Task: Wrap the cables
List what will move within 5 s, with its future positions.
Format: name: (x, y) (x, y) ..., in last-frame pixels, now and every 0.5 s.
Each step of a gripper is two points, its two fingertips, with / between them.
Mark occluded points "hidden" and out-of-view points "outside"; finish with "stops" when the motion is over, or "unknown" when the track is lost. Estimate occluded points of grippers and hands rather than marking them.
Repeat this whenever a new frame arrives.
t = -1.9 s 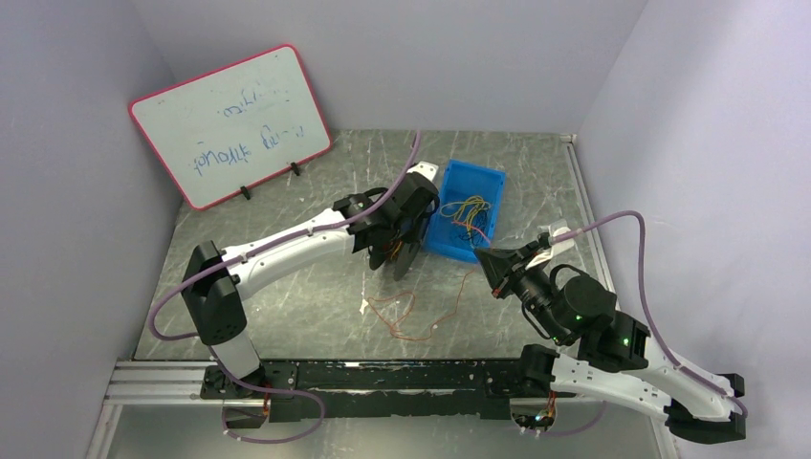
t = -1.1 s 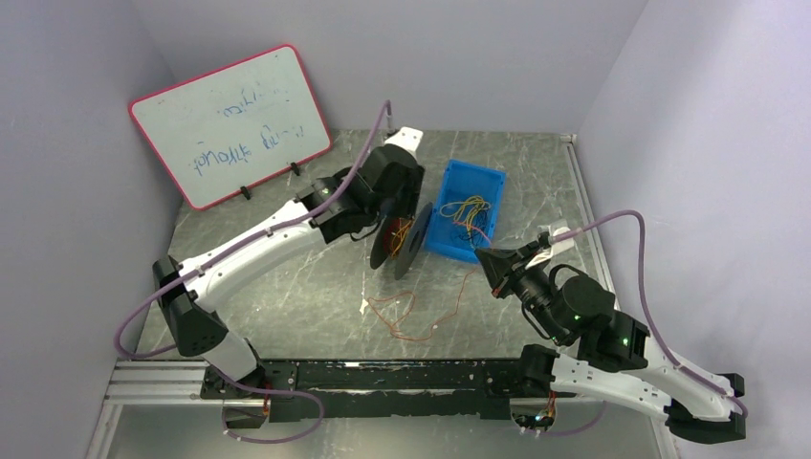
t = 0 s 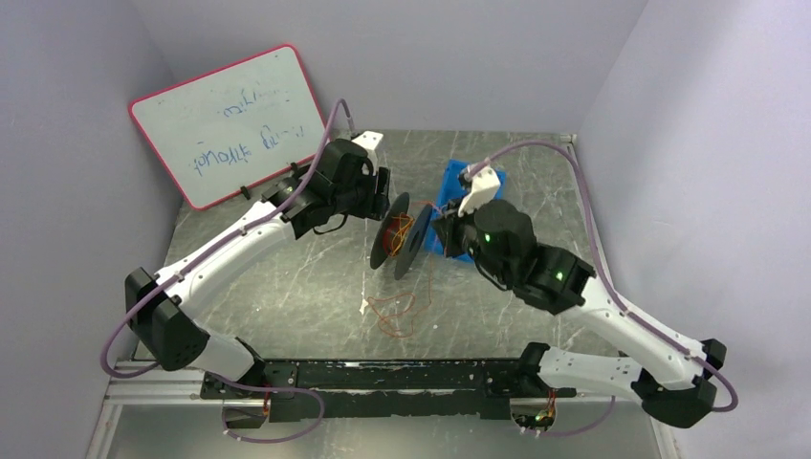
black cable spool: (400, 236) (400, 236) (400, 236) (400, 236) (400, 236) (400, 236) (400, 236) (399, 237) (396, 239) (380, 243) (372, 246)
robot's left gripper: (364, 198)/(387, 205) (357, 197)/(380, 205) (372, 205)/(393, 214) (378, 210)/(399, 220) (382, 217)/(402, 226) (381, 222)/(398, 231) (385, 225)/(393, 229) (388, 226)/(389, 227) (384, 228)/(385, 229) (363, 231)/(364, 231) (356, 236)/(357, 236)
robot's right gripper: (433, 222)/(433, 222) (424, 211)/(424, 211) (420, 223)/(420, 223) (414, 226)/(414, 226) (409, 229)/(409, 229) (408, 230)/(408, 230) (407, 230)/(407, 230) (406, 231)/(406, 231) (405, 226)/(408, 228) (426, 238)/(435, 239) (420, 280)/(432, 275)

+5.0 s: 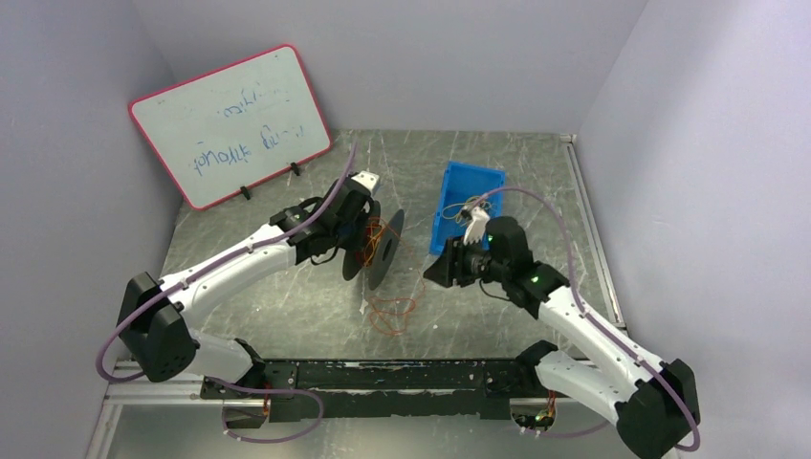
black cable spool: (373, 246) (368, 250) (365, 253) (362, 254) (354, 256) (351, 255) (350, 253) (357, 236) (365, 217) (373, 204) (374, 202)
thin orange cable: (390, 289) (388, 290) (387, 289) (384, 285) (383, 254) (383, 254) (384, 260) (376, 246) (370, 229) (364, 217) (361, 212)
robot's left gripper: (356, 235)/(357, 235) (351, 241)/(351, 241) (348, 244)/(349, 244) (345, 244)/(346, 245) (335, 245)/(336, 245) (327, 242)/(328, 243) (328, 236)/(329, 236) (335, 217)/(336, 217) (336, 199)/(337, 199) (342, 180)/(343, 180) (344, 173)/(345, 173)
robot's right gripper: (425, 274)/(436, 270) (410, 279)/(423, 272) (405, 287)/(416, 280) (411, 279)/(412, 279) (424, 229)/(424, 229) (438, 215)/(438, 215) (424, 244)/(425, 244) (407, 252)/(414, 247) (395, 263)/(403, 255) (381, 274)/(388, 263) (375, 278)/(381, 269)

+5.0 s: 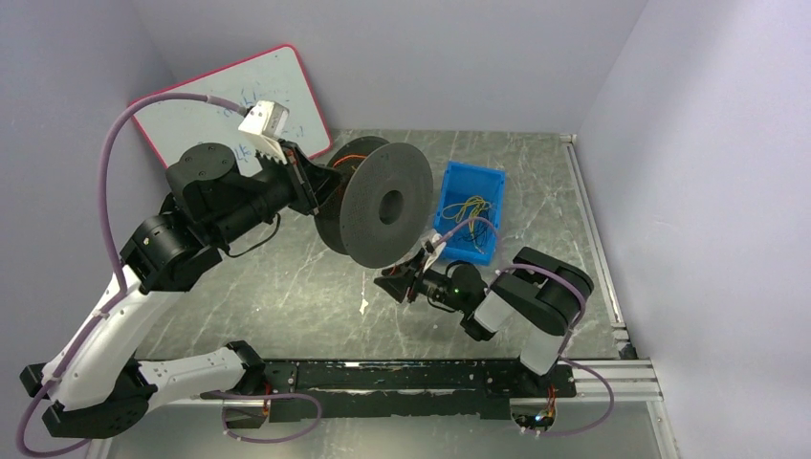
black cable spool: (374, 202) (366, 189) (359, 179) (347, 205) (349, 229) (357, 249) (365, 268) (368, 280) (368, 281) (370, 278) (366, 259)
thin orange cable: (361, 212) (362, 226) (363, 239) (356, 252) (356, 255) (364, 258) (371, 265) (372, 272) (369, 271) (365, 264) (363, 250)
robot's left gripper: (343, 172)/(344, 172) (341, 165)/(342, 166) (331, 157)/(332, 157) (326, 186)/(327, 186) (331, 208)/(332, 208) (341, 226)/(343, 226) (356, 246)/(357, 247) (362, 259)/(363, 259) (357, 256)/(358, 257) (353, 246)/(354, 246) (344, 227)/(345, 228)
robot's right gripper: (375, 280)/(381, 272) (373, 308)/(373, 308) (364, 336)/(364, 336) (355, 320)/(355, 320) (360, 295)/(360, 295) (385, 244)/(385, 244) (404, 211)/(404, 211) (405, 231)/(405, 231) (397, 253)/(397, 253) (397, 268)/(399, 266) (402, 278)/(406, 272)

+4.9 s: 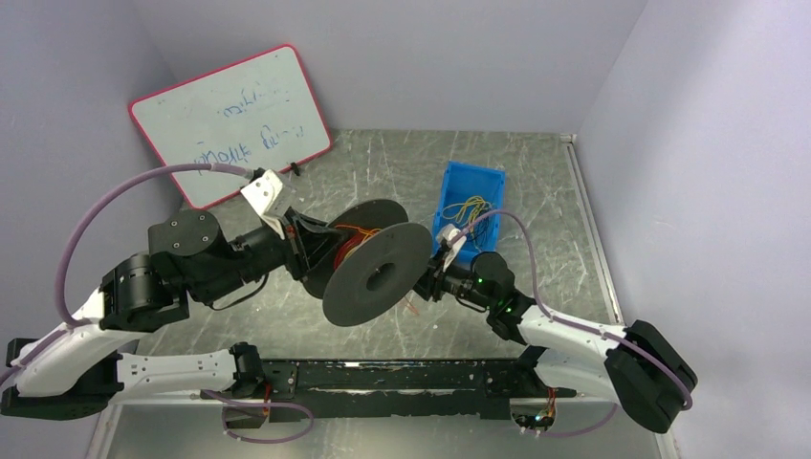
black cable spool: (366, 261) (367, 240) (371, 226) (378, 221) (385, 219) (387, 214) (387, 205) (387, 196) (373, 186) (359, 183) (354, 196)
thin orange cable: (364, 252) (359, 229) (359, 216) (367, 214) (376, 213) (379, 212) (380, 210) (381, 208) (370, 221) (359, 241) (357, 242)
robot's left gripper: (345, 229)/(346, 230) (337, 206)/(338, 207) (347, 196)/(348, 197) (355, 190)/(356, 191) (364, 188)/(365, 189) (367, 189)/(368, 189) (368, 187)/(369, 188) (368, 173)/(370, 173) (326, 138)/(327, 138) (332, 148)/(333, 148) (336, 167)/(337, 167)
robot's right gripper: (401, 277)/(406, 271) (412, 276)/(419, 269) (411, 290)/(422, 281) (406, 281)/(413, 277) (397, 281)/(402, 281) (392, 280)/(395, 282) (390, 282)/(390, 282) (385, 305)/(385, 305) (370, 327)/(370, 327) (358, 350)/(358, 350) (353, 332)/(353, 332)

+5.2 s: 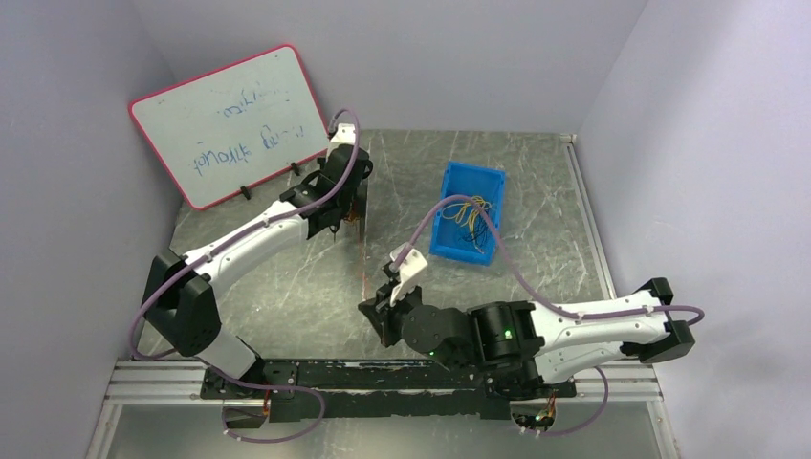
black cable spool: (354, 204) (352, 226) (365, 243) (370, 270) (365, 284) (366, 286) (374, 297) (371, 292) (371, 285) (381, 268) (389, 247)
thin orange cable: (359, 238) (360, 238) (371, 243) (376, 257) (375, 265) (379, 265) (381, 271) (380, 269) (378, 264) (378, 254) (379, 238)
robot's left gripper: (336, 177)/(337, 177) (339, 195)/(339, 195) (355, 215)/(356, 215) (362, 245)/(363, 246) (355, 258)/(356, 258) (359, 256)/(360, 256) (369, 268)/(370, 268) (365, 264)/(366, 265) (355, 257)/(356, 257) (357, 243)/(358, 244) (366, 215)/(367, 216)
robot's right gripper: (362, 306)/(362, 306) (389, 264)/(389, 264) (401, 227)/(401, 227) (409, 184)/(409, 184) (412, 180)/(412, 180) (420, 171)/(420, 171) (410, 169)/(410, 169) (431, 190)/(431, 190) (442, 208)/(442, 208) (430, 246)/(430, 246) (404, 286)/(404, 286)

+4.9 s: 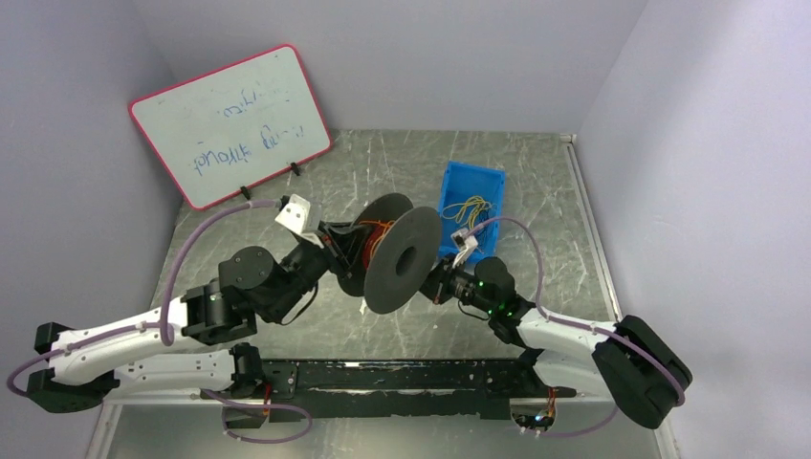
black cable spool: (389, 252) (388, 221) (397, 212) (392, 227) (390, 250) (393, 263) (392, 269) (391, 274) (390, 279) (393, 283) (396, 287)
thin orange cable: (379, 242) (381, 222) (398, 213) (394, 225) (390, 249) (392, 260) (391, 264) (391, 269) (390, 273) (393, 277) (395, 282)
robot's left gripper: (366, 221)/(367, 222) (363, 197)/(364, 198) (375, 192)/(376, 192) (373, 204)/(374, 204) (370, 231)/(371, 231) (374, 244)/(375, 244) (382, 257)/(383, 257) (378, 257)/(379, 257) (374, 261)/(375, 261) (376, 263)/(377, 263) (381, 272)/(382, 272)
robot's right gripper: (410, 280)/(410, 280) (391, 297)/(391, 297) (378, 295)/(378, 295) (380, 284)/(380, 284) (390, 279)/(390, 279) (393, 280)/(393, 280) (396, 277)/(396, 277) (396, 274)/(396, 274) (390, 270)/(390, 270) (392, 256)/(393, 257) (417, 229)/(422, 234)

